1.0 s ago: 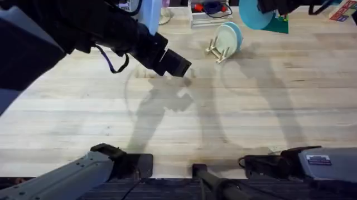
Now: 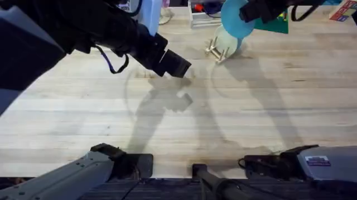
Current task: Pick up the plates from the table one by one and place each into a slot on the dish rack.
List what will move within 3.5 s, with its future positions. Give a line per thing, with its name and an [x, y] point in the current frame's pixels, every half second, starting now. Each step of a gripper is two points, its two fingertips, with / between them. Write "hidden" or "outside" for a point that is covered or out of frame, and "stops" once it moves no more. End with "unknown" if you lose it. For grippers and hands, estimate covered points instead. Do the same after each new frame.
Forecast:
teal round plate: [238, 17] [234, 26] [228, 32] [226, 32] [224, 37] [223, 40] [222, 43] [222, 43]
robot's right gripper: [244, 14]/[244, 14] [238, 23]/[238, 23] [232, 28]/[232, 28] [228, 31]/[228, 31] [228, 32]/[228, 32] [227, 35]/[227, 35] [225, 37]/[228, 34] [227, 31]/[234, 27]

